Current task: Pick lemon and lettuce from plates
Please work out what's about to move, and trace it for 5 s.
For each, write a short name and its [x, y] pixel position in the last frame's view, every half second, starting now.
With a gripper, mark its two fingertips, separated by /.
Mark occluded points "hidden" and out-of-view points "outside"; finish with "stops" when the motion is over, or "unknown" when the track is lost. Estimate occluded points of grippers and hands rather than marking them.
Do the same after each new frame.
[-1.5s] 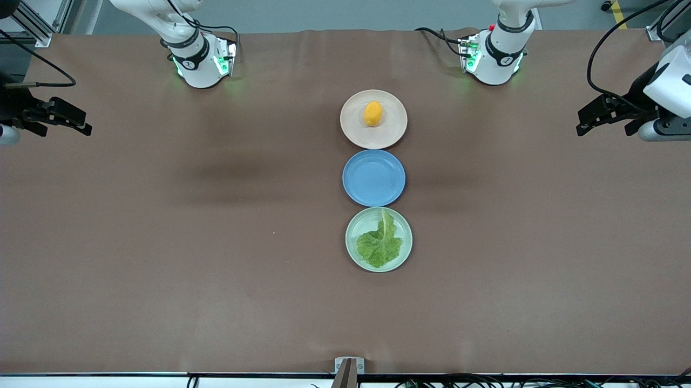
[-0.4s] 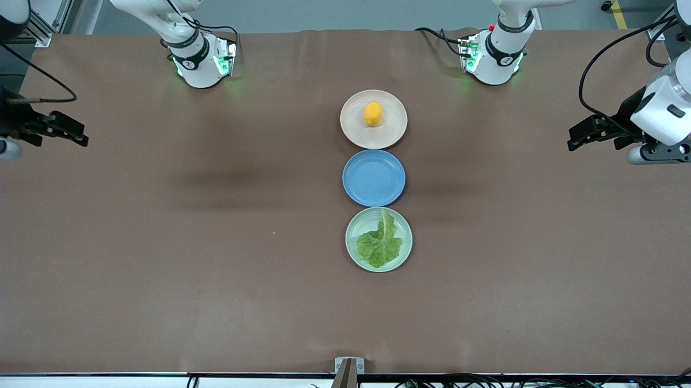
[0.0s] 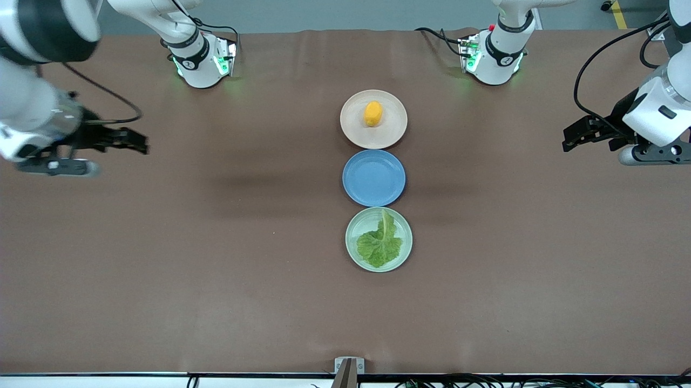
robot's left gripper: [565, 148]/[608, 147] [560, 151]/[602, 149] [562, 151]/[604, 149] [563, 147]/[605, 145] [565, 145]/[607, 143] [566, 144]/[608, 142] [566, 144]/[609, 142] [568, 145]/[610, 142] [558, 148]/[600, 147] [508, 183]/[546, 179] [444, 217]/[475, 205]
robot's right gripper: [106, 149]/[145, 150] [214, 135]/[250, 139] [289, 120]/[321, 126] [293, 120]/[325, 126] [236, 147]/[270, 152] [192, 163]/[228, 166] [231, 150]/[266, 154] [327, 128]/[357, 133] [346, 111]/[375, 117] [360, 97]/[387, 103] [360, 108]/[386, 114]

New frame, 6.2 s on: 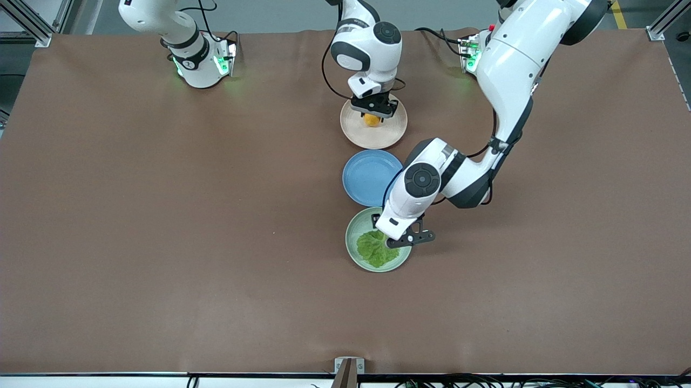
yellow lemon: [371, 116] [368, 121] [365, 125] hidden [239, 176] [221, 185] [202, 194] [195, 197] stops
green lettuce leaf: [379, 242] [379, 242] [379, 243] [388, 251] [439, 268] [476, 260] [513, 251] [527, 245] stops
robot's left gripper: [380, 226]/[402, 222] [377, 222]/[396, 219] [382, 221]/[391, 219] [386, 226]/[387, 226] [431, 235]/[432, 235] [491, 233]/[492, 232] [524, 225]/[525, 225] [525, 221]/[527, 221] [531, 227]/[548, 226] [578, 217]/[621, 213] [608, 188]/[653, 181]
robot's right gripper: [363, 115]/[382, 120] [364, 117]/[380, 122] [354, 126]/[371, 131] [290, 151]/[309, 155] [228, 179]/[247, 182] [187, 196]/[206, 196] [185, 203]/[202, 202] [184, 203]/[203, 202] [163, 196]/[193, 195] [121, 178]/[158, 177] [75, 172]/[115, 172]

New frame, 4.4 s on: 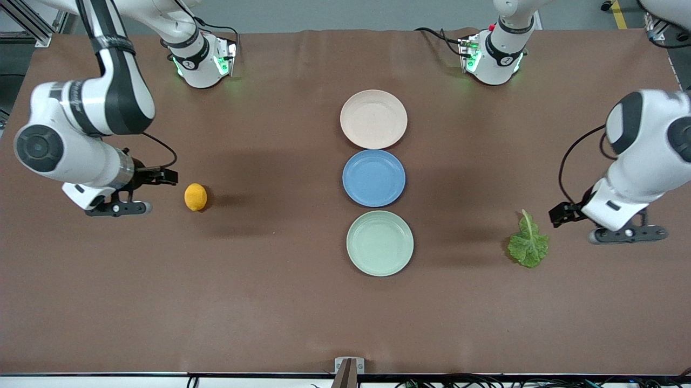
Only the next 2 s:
robot's left gripper: [557, 224]/[595, 222] [604, 195]/[648, 189] [603, 160]/[649, 153] [587, 128]/[633, 122] [571, 119]/[614, 115]
robot's right gripper: [137, 183]/[172, 182] [82, 171]/[122, 172] [44, 176]/[87, 177] [49, 175]/[92, 176] [48, 166]/[90, 167]

